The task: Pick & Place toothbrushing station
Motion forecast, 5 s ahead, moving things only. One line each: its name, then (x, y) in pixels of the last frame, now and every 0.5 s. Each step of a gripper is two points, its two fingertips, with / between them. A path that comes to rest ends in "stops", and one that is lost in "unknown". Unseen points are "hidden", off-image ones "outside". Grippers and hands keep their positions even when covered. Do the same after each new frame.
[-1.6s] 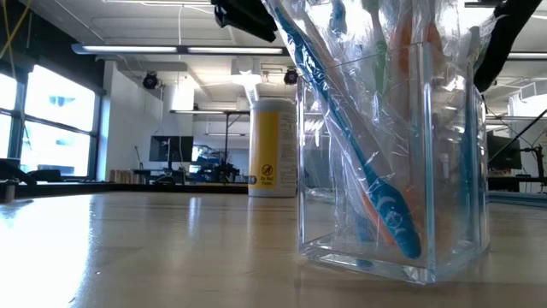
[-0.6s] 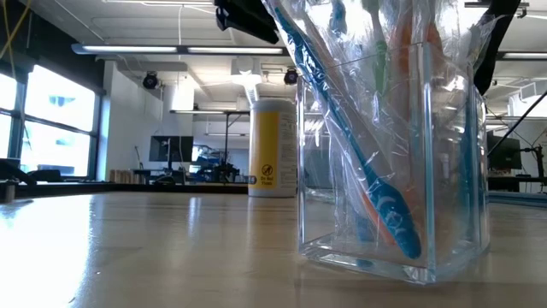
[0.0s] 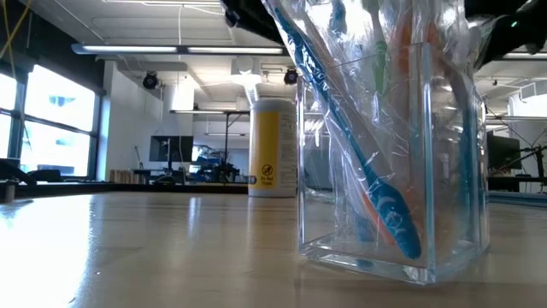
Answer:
robot's left gripper: (283, 44)/(290, 39) outside outside outside outside outside outside outside outside outside outside
robot's right gripper: (380, 106)/(380, 106) (392, 6)/(391, 7) outside outside outside outside outside outside outside outside outside

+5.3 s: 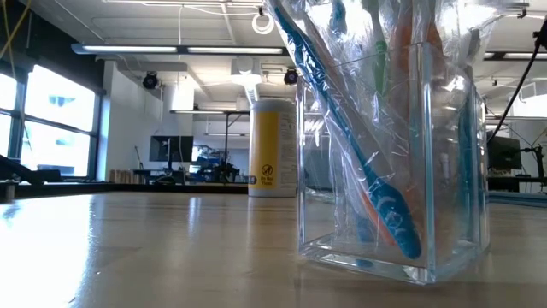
wrapped blue and white toothbrush: (466, 10) (393, 38) (396, 81) (409, 92) (414, 92) (411, 92) (403, 92) (395, 91) (391, 91) stops
robot's left gripper: outside outside outside (374, 18)/outside (381, 4)/outside outside outside outside outside outside outside
robot's right gripper: outside outside outside outside outside outside outside outside (311, 51)/(320, 71) (302, 137)/(320, 147) (307, 167)/(327, 169)

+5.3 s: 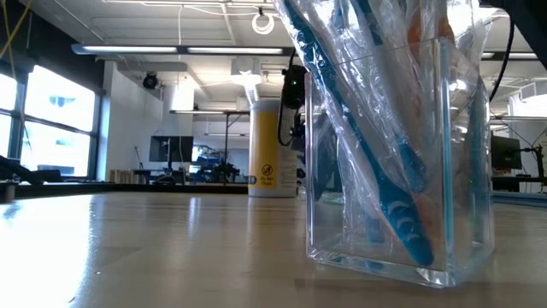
wrapped green and white toothbrush: (329, 196) (327, 196) hidden hidden hidden (533, 33) (499, 40) hidden hidden hidden hidden
robot's left gripper: outside outside outside outside outside outside outside outside outside outside (127, 26)/(112, 15)
robot's right gripper: (311, 192)/(331, 191) (320, 203)/(331, 199) (330, 187)/(330, 187) (347, 33)/(347, 33) outside outside outside outside (384, 10)/(384, 10) (376, 13)/(377, 13) (445, 18)/(445, 18)

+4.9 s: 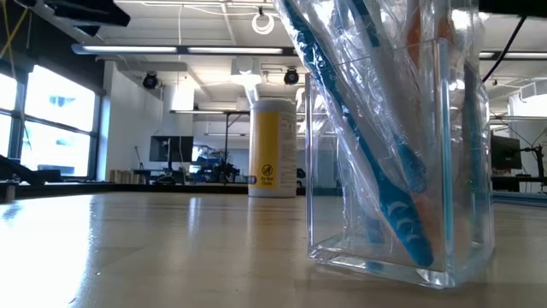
robot's left gripper: (129, 15)/(115, 4) (118, 56)/(101, 44) (57, 106)/(23, 93) (33, 111)/outside (30, 102)/outside (28, 63)/outside (50, 55)/(20, 43) (55, 55)/(27, 44) (56, 54)/(28, 44) (68, 58)/(44, 52) (68, 62)/(43, 56)
robot's right gripper: outside (439, 66)/(439, 66) (438, 83)/(439, 83) (434, 62)/(434, 63) outside outside outside (480, 18)/(479, 18) (453, 43)/(452, 43) (432, 76)/(432, 76) (432, 76)/(432, 76)

